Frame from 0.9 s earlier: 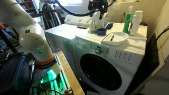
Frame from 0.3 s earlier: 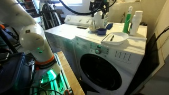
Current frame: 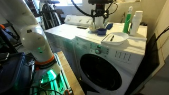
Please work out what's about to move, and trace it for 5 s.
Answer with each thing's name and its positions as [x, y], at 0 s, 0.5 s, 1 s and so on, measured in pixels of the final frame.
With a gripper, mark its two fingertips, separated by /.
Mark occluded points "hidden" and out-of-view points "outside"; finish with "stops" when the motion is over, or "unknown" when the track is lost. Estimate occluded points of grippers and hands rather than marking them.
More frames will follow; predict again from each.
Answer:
black pen: [112, 38] [112, 38] [112, 38] [113, 36] [113, 35] [111, 27] [98, 10] [89, 8] [92, 9] [92, 11] [94, 12]
gripper: [104, 24]/[95, 23] [114, 34]/[105, 33] [116, 35]/[108, 34] [114, 40]/[108, 39] [112, 41]/[110, 40] [114, 28]/[112, 29] [100, 9]/[98, 10] [91, 4]/[89, 5] [94, 4]/[92, 4] [94, 6]/[93, 6] [97, 6]/[96, 6]

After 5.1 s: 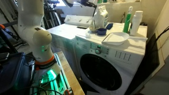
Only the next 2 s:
black pen: [94, 12] [95, 15] [95, 17] [95, 20] [95, 23]
gripper: [97, 6]/[96, 7] [97, 10]/[97, 10] [97, 12]/[97, 13] [97, 12]/[95, 13] [96, 1]/[93, 3]

